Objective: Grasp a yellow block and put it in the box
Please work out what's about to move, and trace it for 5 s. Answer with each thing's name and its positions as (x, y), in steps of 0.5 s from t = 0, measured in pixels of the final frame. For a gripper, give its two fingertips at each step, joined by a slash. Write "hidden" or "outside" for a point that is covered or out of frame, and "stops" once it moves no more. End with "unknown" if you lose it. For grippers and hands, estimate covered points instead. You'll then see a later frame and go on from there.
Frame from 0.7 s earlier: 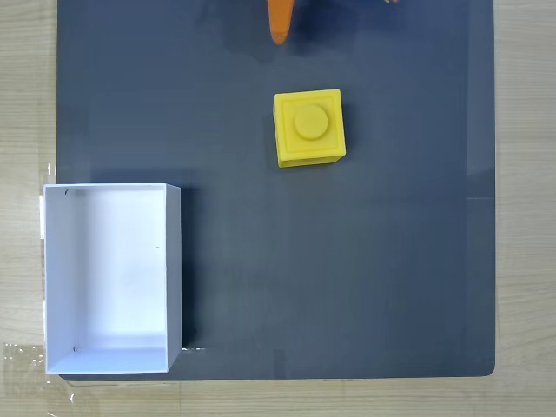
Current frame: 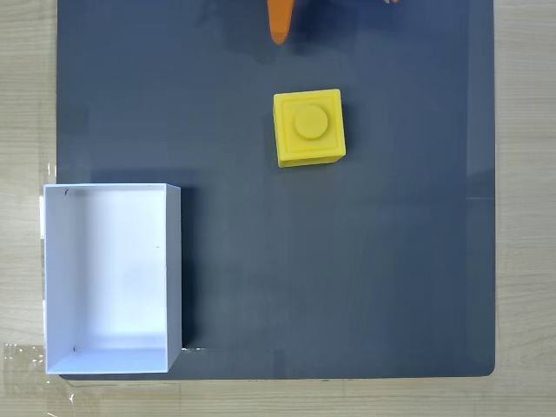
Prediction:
yellow block: (309, 128) (309, 128) (309, 128) (309, 128) (309, 128) (308, 128) (281, 155) (152, 280) (69, 305) (91, 291) (108, 295)
gripper: (277, 41)/(277, 41) (279, 51)/(279, 52) (284, 97)/(284, 97) (297, 82)/(317, 125) (293, 88)/(321, 158) (297, 103)/(324, 165) (302, 123)/(321, 163) (215, 252)/(216, 310) (65, 291)/(38, 347) (106, 277)/(90, 325) (117, 274)/(107, 320)

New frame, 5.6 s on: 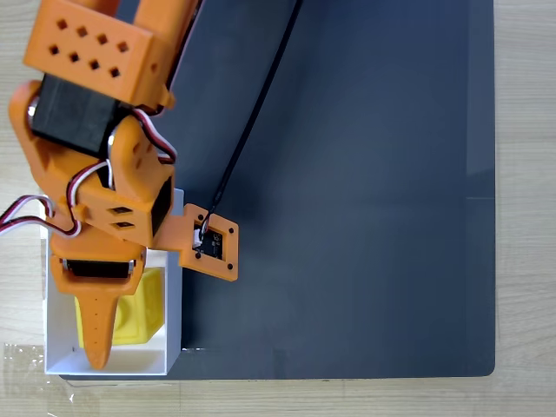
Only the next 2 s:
gripper: (120, 275)/(108, 355) (87, 308)/(71, 353) (151, 210)/(151, 211) (261, 60)/(261, 60) (264, 51)/(264, 51)

